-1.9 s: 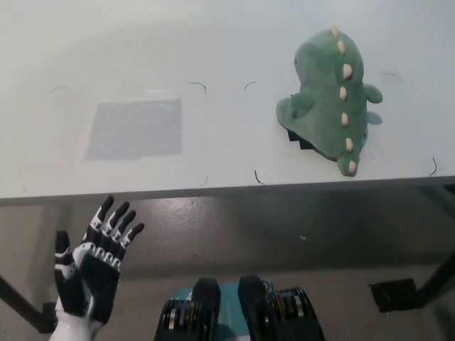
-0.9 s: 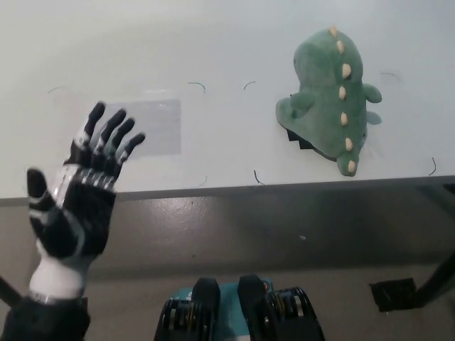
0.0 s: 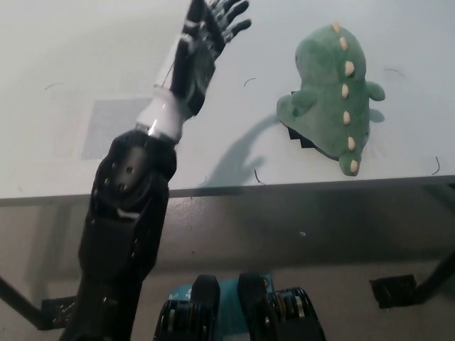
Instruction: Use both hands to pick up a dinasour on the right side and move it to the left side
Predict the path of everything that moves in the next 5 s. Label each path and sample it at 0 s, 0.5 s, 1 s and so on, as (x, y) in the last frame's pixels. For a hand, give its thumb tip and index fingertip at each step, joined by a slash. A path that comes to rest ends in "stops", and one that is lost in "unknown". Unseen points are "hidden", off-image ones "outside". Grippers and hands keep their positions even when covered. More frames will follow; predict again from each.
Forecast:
green plush dinosaur: (330, 99) (330, 99) (330, 99) (330, 99) (330, 99) (330, 97) (325, 96) (322, 96) (323, 98) (327, 97) (322, 102)
left robot hand: (199, 0)/(226, 0) outside outside (271, 0)/(274, 15) (289, 26)/(289, 48) (293, 55)/(293, 75) (288, 62)/(287, 82) (287, 65)/(287, 84) (298, 64)/(296, 84) (303, 63)/(300, 83) (294, 69)/(293, 89)
right robot hand: outside (445, 28)/(454, 0) (419, 50)/(454, 1) (414, 77)/(451, 24) (402, 107)/(436, 63) (392, 102)/(423, 79) (389, 97)/(418, 79) (368, 99)/(397, 81) (328, 101)/(362, 87) (328, 101)/(369, 90) (322, 105)/(364, 97)

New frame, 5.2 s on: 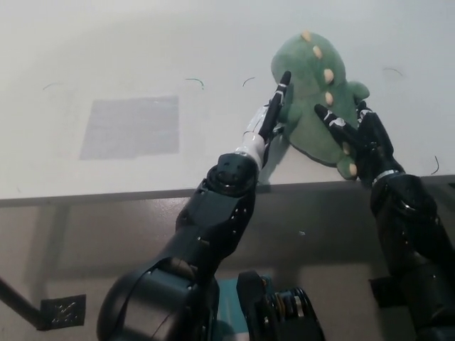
green plush dinosaur: (318, 104) (291, 112) (258, 115) (221, 118) (183, 122) (150, 126) (141, 127) (141, 121) (141, 118) (144, 117) (150, 114)
left robot hand: (287, 73)/(288, 93) (258, 89)/(262, 104) (215, 96)/(223, 105) (171, 105)/(184, 111) (131, 110)/(147, 116) (97, 112)/(113, 118) (90, 113)/(106, 121) (90, 109)/(106, 119) (87, 103)/(100, 115) (90, 102)/(99, 115) (83, 100)/(100, 108)
right robot hand: (317, 108)/(360, 102) (283, 123)/(330, 111) (246, 131)/(296, 114) (210, 137)/(261, 116) (174, 144)/(225, 120) (143, 148)/(193, 125) (136, 152)/(186, 126) (140, 141)/(190, 110) (147, 125)/(185, 86) (151, 122)/(186, 79) (164, 114)/(197, 72)

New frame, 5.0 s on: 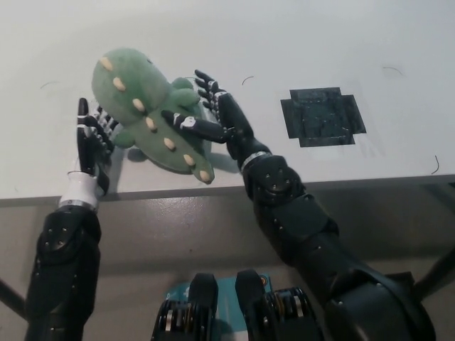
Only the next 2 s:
green plush dinosaur: (150, 114) (176, 99) (176, 102) stops
left robot hand: (83, 100)/(100, 108) (37, 97)/(63, 93) (25, 108)/(53, 95) (31, 149)/(61, 126) (45, 179)/(76, 152)
right robot hand: (164, 114)/(197, 72) (223, 75)/(258, 26) (260, 81)/(295, 27) (326, 137)/(364, 63) (370, 185)/(417, 112)

